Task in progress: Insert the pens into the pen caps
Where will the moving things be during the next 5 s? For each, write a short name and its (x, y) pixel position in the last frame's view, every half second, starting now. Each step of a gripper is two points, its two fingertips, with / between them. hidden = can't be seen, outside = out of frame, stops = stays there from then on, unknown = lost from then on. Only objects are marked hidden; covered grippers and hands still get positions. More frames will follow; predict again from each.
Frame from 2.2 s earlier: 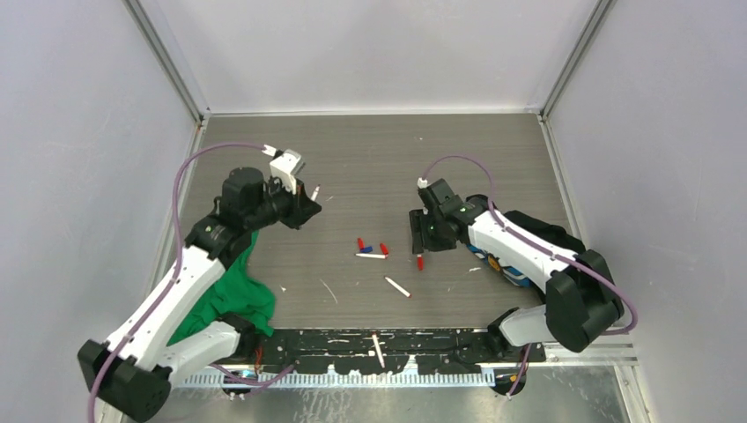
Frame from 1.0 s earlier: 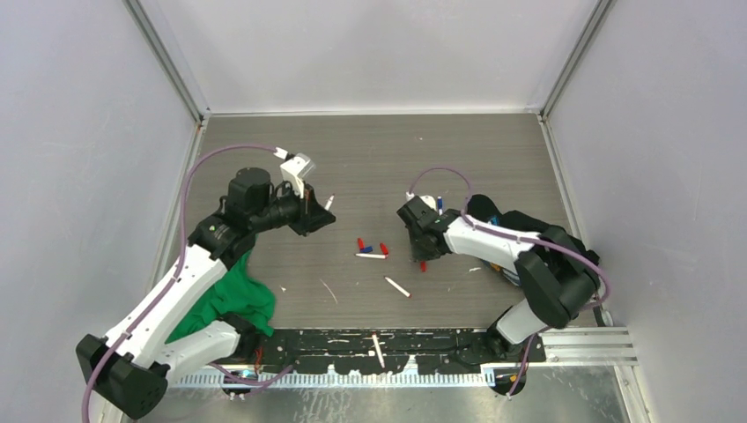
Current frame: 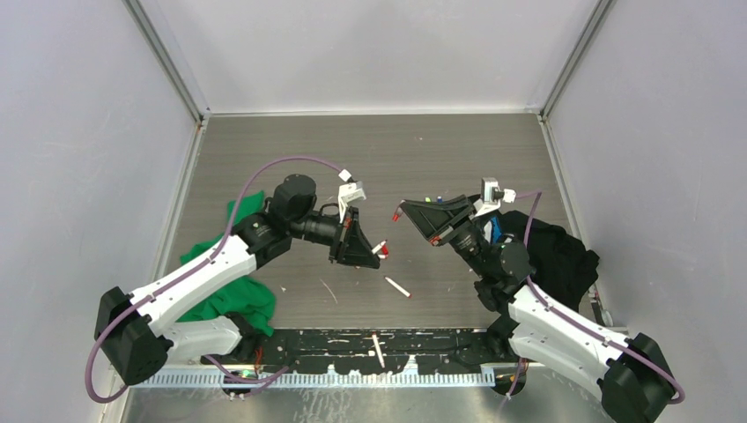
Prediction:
white pen: (375, 251) (375, 247) (376, 244) (376, 244) (376, 244) (371, 245) (365, 247) (360, 254) (355, 261) (347, 271) (340, 282)
red pen cap: (397, 214) (394, 221) (391, 227) (390, 227) (390, 227) (384, 229) (377, 233) (372, 240) (368, 248) (359, 256) (351, 266)
robot's left gripper: (380, 262)/(380, 263) (381, 256)/(381, 257) (381, 256)/(381, 257) (382, 255)/(382, 256) (382, 255)/(382, 256) (378, 253)/(378, 254) (372, 255)/(372, 256) (368, 262)/(368, 263) (364, 267)/(364, 268) (357, 278)/(357, 279) (349, 287)/(349, 288)
robot's right gripper: (403, 202)/(403, 200) (396, 212)/(396, 210) (396, 213)/(396, 211) (395, 213)/(396, 211) (394, 213)/(394, 212) (387, 218)/(388, 216) (380, 223)/(380, 221) (375, 234)/(376, 233) (370, 240)/(371, 239) (362, 252)/(363, 251) (351, 260)/(352, 260)

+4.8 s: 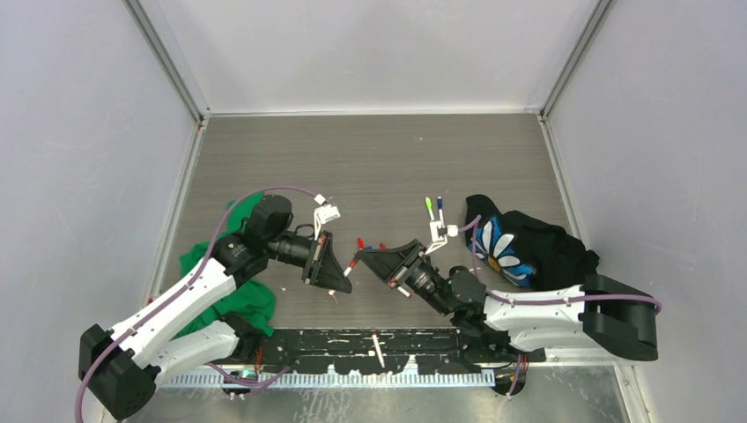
white pen: (342, 278) (338, 285) (336, 287) (354, 243) (356, 247) (354, 252) (353, 258) (342, 274) (331, 290) (330, 296) (329, 302)
red pen cap: (354, 262) (349, 269) (348, 271) (363, 226) (369, 236) (365, 242) (363, 247) (353, 263) (342, 278) (339, 283) (337, 287)
robot's left gripper: (352, 284)/(352, 285) (344, 293)/(345, 293) (344, 293)/(344, 294) (365, 249)/(365, 251) (366, 263)/(366, 264) (365, 265)/(365, 266) (364, 264)/(364, 266) (356, 275)/(356, 277) (340, 294)/(341, 295) (334, 302)/(335, 303) (339, 303)/(339, 304)
robot's right gripper: (354, 257)/(355, 256) (349, 268)/(351, 268) (349, 267)/(351, 267) (363, 274)/(386, 256) (360, 247)/(383, 225) (355, 242)/(368, 230) (360, 235)/(362, 233) (351, 252)/(353, 250) (336, 271)/(339, 270) (332, 279)/(335, 279) (330, 278)/(333, 278)

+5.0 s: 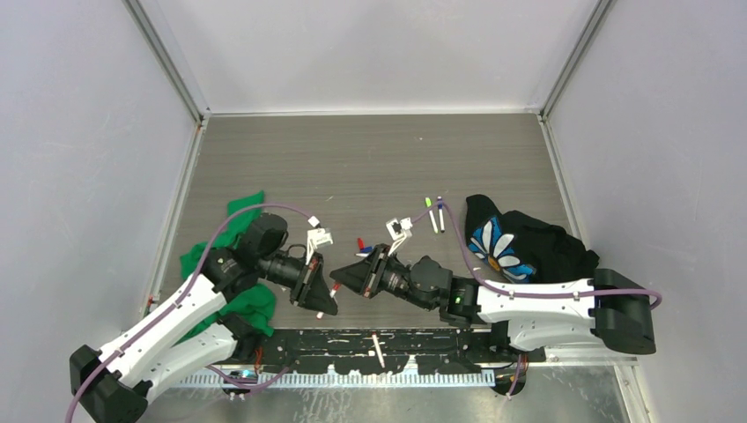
white pen: (329, 301) (322, 307) (325, 306) (340, 284) (349, 270) (348, 270) (348, 270) (346, 265) (342, 256) (328, 225) (317, 212)
red pen cap: (337, 286) (332, 292) (335, 294) (353, 274) (364, 259) (364, 259) (364, 258) (369, 258) (373, 257) hidden (413, 277)
robot's left gripper: (338, 304)/(338, 305) (325, 312)/(325, 313) (329, 312)/(329, 313) (357, 273)/(357, 275) (356, 270)/(356, 273) (355, 270)/(356, 272) (353, 271)/(354, 273) (352, 272)/(352, 274) (351, 256)/(352, 258) (325, 218)/(326, 220) (323, 215)/(325, 217)
robot's right gripper: (330, 279)/(332, 279) (323, 293)/(325, 292) (330, 288)/(333, 289) (360, 255)/(363, 254) (364, 251)/(367, 250) (363, 251)/(366, 249) (360, 252)/(363, 251) (358, 252)/(361, 251) (376, 246)/(380, 245) (407, 263)/(411, 262) (410, 273)/(414, 272)

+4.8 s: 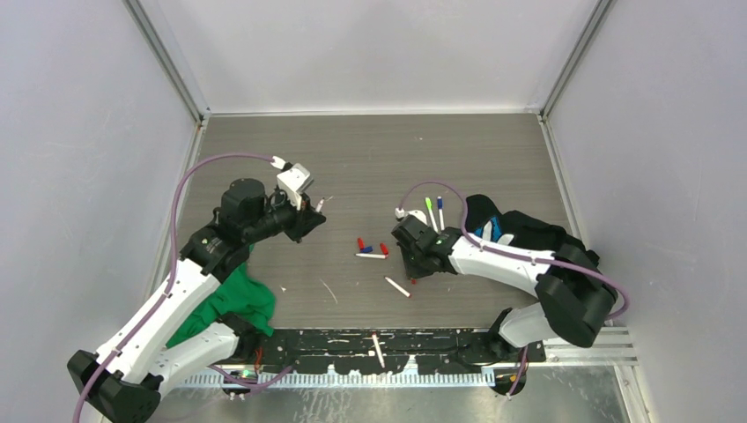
robot's right gripper: (410, 273)/(414, 272) (400, 270)/(417, 265) (375, 240)/(390, 240) (360, 235)/(372, 236) (364, 241)/(376, 243) (366, 243)/(377, 245) (363, 246)/(374, 248) (360, 249)/(371, 250) (358, 254)/(372, 255) (360, 251)/(368, 252) (362, 250)/(367, 251)

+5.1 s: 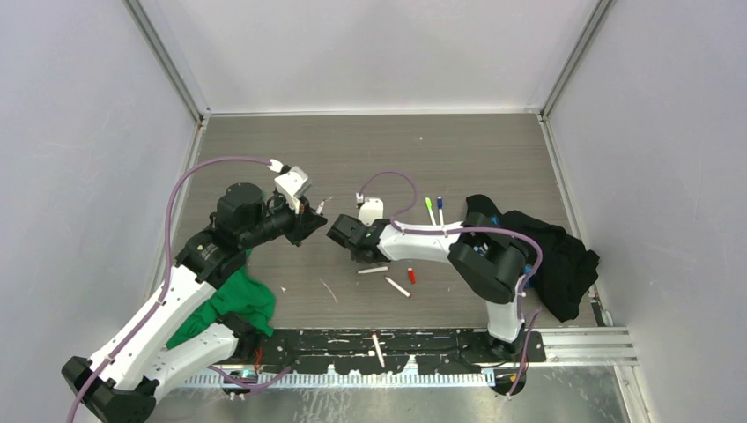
white pen: (317, 214) (341, 225) (351, 242) (351, 245) (351, 247) (350, 247) (348, 247) (344, 249) (340, 253) (336, 267) (342, 269)
blue pen cap: hidden (381, 230) (371, 218) (365, 221) (361, 224) (358, 226) (355, 228) (351, 230) (346, 235) (340, 250) (344, 251)
robot's left gripper: (324, 216)/(326, 218) (352, 228)/(352, 230) (364, 247)/(363, 248) (365, 252)/(364, 254) (364, 252)/(363, 254) (363, 252)/(363, 253) (361, 250)/(361, 252) (356, 250)/(356, 251) (352, 255)/(352, 257) (345, 276)/(344, 277) (357, 275)/(357, 277)
robot's right gripper: (364, 251)/(369, 251) (381, 221)/(385, 222) (373, 207)/(374, 205) (362, 212)/(363, 209) (361, 213)/(362, 210) (357, 217)/(358, 215) (356, 221)/(357, 218) (351, 225)/(352, 222) (342, 233)/(344, 230) (336, 254)/(337, 250) (340, 247)/(342, 243)

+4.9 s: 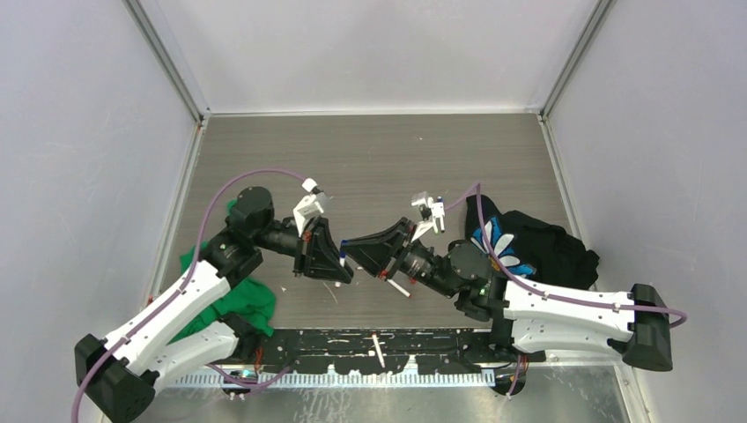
white pen: (341, 268) (356, 278) (401, 240) (418, 229) (427, 227) (428, 227) (428, 227) (428, 227) (428, 227) (428, 227) hidden
blue pen cap: (343, 250) (351, 257) hidden hidden hidden (421, 211) (421, 211) (421, 211) (421, 211) (421, 211) hidden
white pen: (371, 265) hidden (371, 265) (371, 265) (371, 265) (371, 265) hidden hidden (378, 275) (376, 251) (361, 223)
white pen: (398, 286) (398, 286) (398, 286) (398, 286) (398, 286) (398, 286) (398, 286) (398, 286) (396, 291) (392, 297) (391, 300)
robot's left gripper: (354, 275)/(353, 277) (359, 253)/(361, 279) (339, 224)/(350, 257) (296, 198)/(326, 215) (295, 200)/(326, 216) (288, 199)/(320, 213) (252, 191)/(291, 198) (254, 191)/(292, 198) (253, 191)/(292, 198) (295, 194)/(325, 208) (345, 209)/(356, 226)
robot's right gripper: (339, 248)/(341, 245) (347, 256)/(350, 252) (385, 212)/(390, 211) (419, 216)/(423, 216) (415, 208)/(429, 204) (373, 224)/(387, 214) (368, 270)/(378, 256) (361, 274)/(368, 260) (366, 271)/(367, 268) (362, 239)/(364, 237) (363, 203)/(365, 203)

